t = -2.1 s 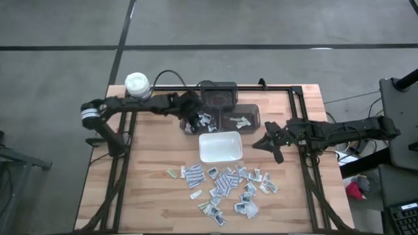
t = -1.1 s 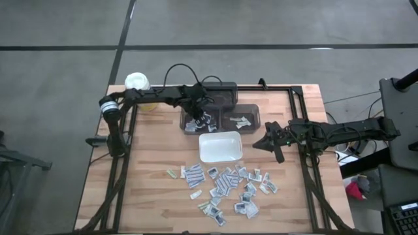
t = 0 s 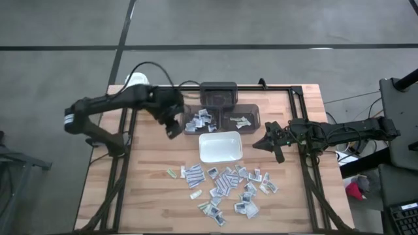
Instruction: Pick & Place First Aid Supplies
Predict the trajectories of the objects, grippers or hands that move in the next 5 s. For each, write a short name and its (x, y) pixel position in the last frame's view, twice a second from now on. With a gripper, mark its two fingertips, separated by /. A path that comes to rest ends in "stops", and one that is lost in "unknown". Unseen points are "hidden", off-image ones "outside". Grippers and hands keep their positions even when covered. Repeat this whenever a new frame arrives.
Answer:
robot's left gripper: (176, 124)/(178, 129) (185, 150)/(187, 155) (182, 165)/(184, 170) (183, 165)/(184, 171) (182, 161)/(183, 166) (173, 152)/(174, 157) (167, 149)/(167, 154) (166, 150)/(165, 156) stops
robot's right gripper: (252, 146)/(252, 146) (252, 146)/(252, 146) (252, 146)/(252, 146) (252, 145)/(252, 145) (255, 158)/(254, 158) (247, 175)/(247, 175) (243, 191)/(243, 191) (243, 203)/(243, 203) (246, 208)/(247, 208) (249, 205)/(249, 205) (250, 205)/(250, 205)

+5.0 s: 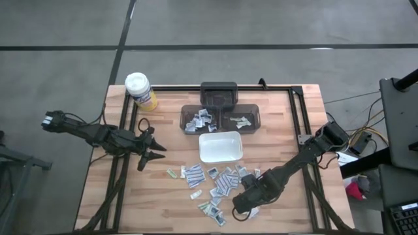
small blue-and-white wipe packet: hidden hidden hidden hidden hidden hidden hidden hidden (223, 178) (208, 157) (198, 143)
robot's left gripper: (166, 151)/(165, 156) (166, 150)/(165, 156) (166, 150)/(165, 156) (166, 150)/(165, 156) (166, 150)/(165, 156) (166, 150)/(165, 156) (166, 150)/(165, 156) (166, 150)/(165, 156) (169, 149)/(168, 155) (174, 150)/(173, 156) (181, 148)/(181, 153)
robot's right gripper: (250, 205)/(250, 205) (248, 205)/(251, 204) (247, 202)/(254, 200) (246, 201)/(252, 200) (249, 199)/(252, 199) (249, 199)/(251, 199) (248, 201)/(249, 201) (247, 203)/(247, 202) (224, 178)/(225, 178) (207, 153)/(207, 153) (199, 141)/(199, 141)

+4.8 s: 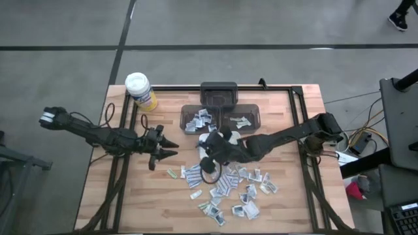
small blue-and-white wipe packet: (199, 144) (196, 142) (197, 142) (198, 141) (197, 141) (197, 141) (196, 138) (196, 130) (198, 121) (202, 123) (200, 125)
robot's left gripper: (179, 147)/(178, 153) (185, 143)/(185, 149) (195, 144)/(195, 150) (196, 141)/(197, 147) (195, 139)/(196, 144) (196, 140)/(196, 140) (195, 140)/(195, 140) (194, 131)/(194, 131) (197, 123)/(197, 123) (197, 118)/(197, 118) (193, 116)/(193, 116)
robot's right gripper: (201, 144)/(201, 143) (198, 141)/(199, 141) (198, 141)/(198, 141) (198, 141)/(198, 140) (198, 141)/(198, 141) (197, 141)/(198, 141) (209, 152)/(211, 148) (234, 157)/(235, 154) (248, 156)/(248, 155) (255, 157)/(255, 156) (262, 143)/(262, 143)

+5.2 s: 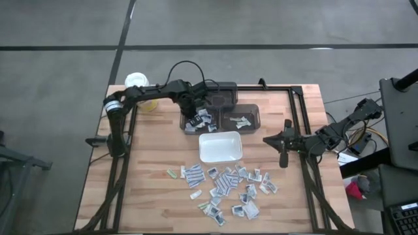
robot's left gripper: (191, 118)/(191, 118) (193, 116)/(194, 117) (196, 109)/(198, 112) (193, 121)/(196, 124) (193, 150)/(197, 154) (190, 159)/(193, 163) (173, 149)/(176, 153) (167, 149)/(168, 153) (163, 149)/(164, 154) (162, 149)/(163, 153) (160, 147)/(160, 151)
robot's right gripper: (263, 140)/(263, 139) (265, 136)/(266, 135) (265, 136)/(266, 135) (265, 140)/(265, 139) (265, 164)/(264, 163) (255, 178)/(255, 177) (247, 187)/(247, 186) (247, 194)/(248, 192) (251, 201)/(254, 197) stops

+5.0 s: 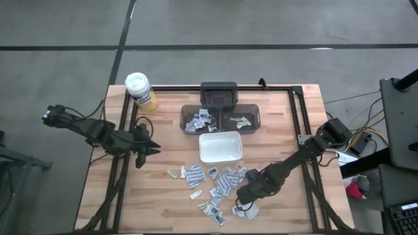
small blue-and-white wipe packet: hidden hidden hidden hidden hidden hidden hidden hidden hidden (223, 165) (211, 153)
robot's left gripper: (160, 147)/(160, 151) (157, 148)/(158, 152) (157, 149)/(157, 153) (157, 149)/(157, 153) (157, 149)/(157, 153) (158, 149)/(158, 153) (158, 149)/(158, 153) (158, 149)/(158, 153) (162, 150)/(162, 154) (173, 155)/(172, 159) (184, 155)/(183, 161)
robot's right gripper: (250, 199)/(256, 197) (251, 198)/(256, 197) (249, 200)/(254, 199) (249, 199)/(254, 198) (251, 194)/(256, 194) (251, 194)/(255, 194) (254, 196)/(255, 196) (257, 206)/(257, 206) (241, 184)/(241, 184) (222, 160)/(222, 160) (214, 153)/(214, 153)

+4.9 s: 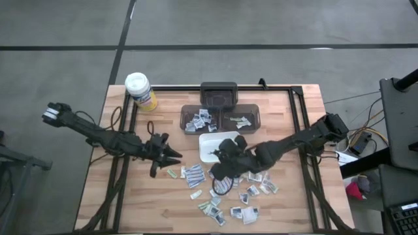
small blue-and-white wipe packet: (212, 153) (207, 153) (204, 153) (204, 153) (204, 152) (205, 151) (200, 146) (190, 133) (193, 121) (202, 120) (205, 120)
robot's left gripper: (182, 157)/(181, 162) (196, 153)/(195, 162) (203, 153)/(203, 162) (205, 149)/(206, 157) (205, 147)/(206, 153) (206, 151)/(206, 151) (202, 150)/(202, 150) (190, 135)/(190, 135) (191, 122)/(191, 122) (200, 117)/(200, 117) (202, 112)/(202, 112)
robot's right gripper: (215, 152)/(215, 152) (208, 152)/(208, 152) (207, 153)/(207, 153) (207, 153)/(207, 153) (207, 153)/(207, 153) (207, 153)/(207, 153) (212, 153)/(212, 153) (226, 156)/(226, 156) (236, 155)/(236, 155) (252, 153)/(252, 153) (258, 151)/(258, 151)

